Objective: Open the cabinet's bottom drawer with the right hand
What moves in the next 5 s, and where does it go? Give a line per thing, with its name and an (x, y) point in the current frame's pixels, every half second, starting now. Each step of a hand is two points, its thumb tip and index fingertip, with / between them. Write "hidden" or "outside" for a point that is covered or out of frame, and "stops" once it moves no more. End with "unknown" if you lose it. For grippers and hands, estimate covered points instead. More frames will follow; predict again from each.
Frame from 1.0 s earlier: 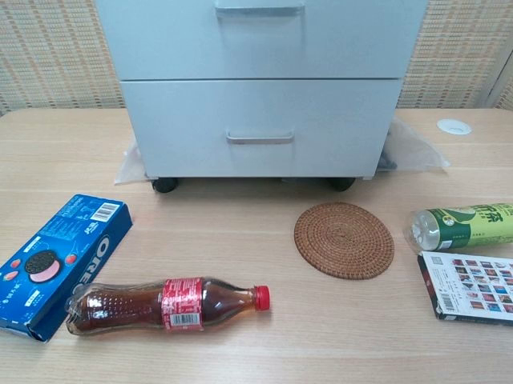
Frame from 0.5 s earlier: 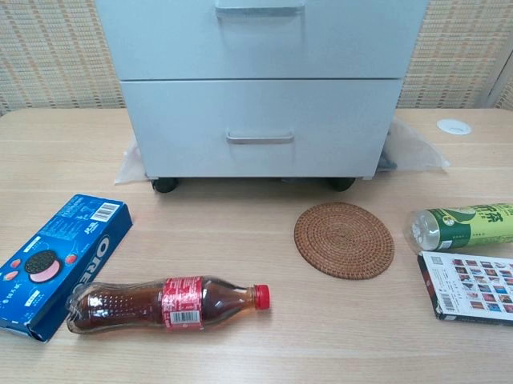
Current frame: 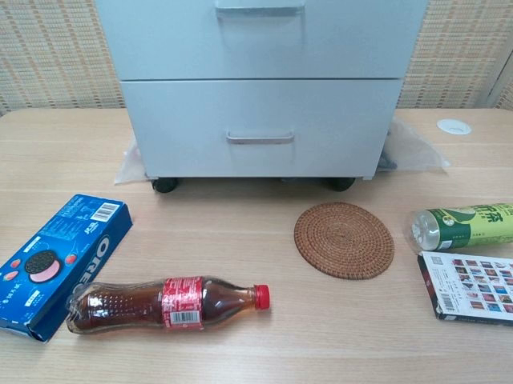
white drawer with metal handle: (261, 127) (261, 127) (261, 127) (261, 127) (261, 127) (261, 127) (261, 127) (261, 127) (261, 128) (261, 134) (261, 141)
silver robot hand: outside outside (511, 112)/(467, 40) (461, 128)/(394, 57) (394, 157)/(332, 107) (350, 174)/(285, 118) (327, 174)/(271, 122) (318, 178)/(265, 129) (317, 185)/(265, 135) (330, 198)/(269, 146) (347, 213)/(276, 158)

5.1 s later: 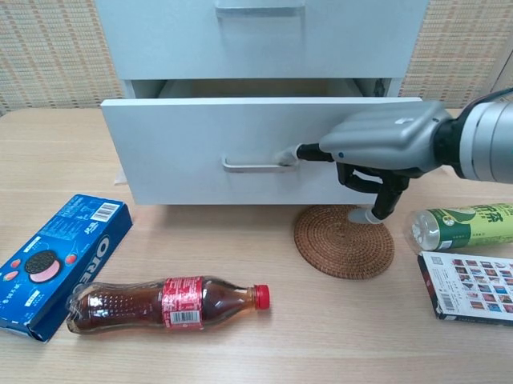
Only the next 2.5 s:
silver robot hand: (350, 216)/(277, 161) (358, 235)/(274, 176) (371, 242)/(280, 178) (404, 210)/(311, 136) outside outside

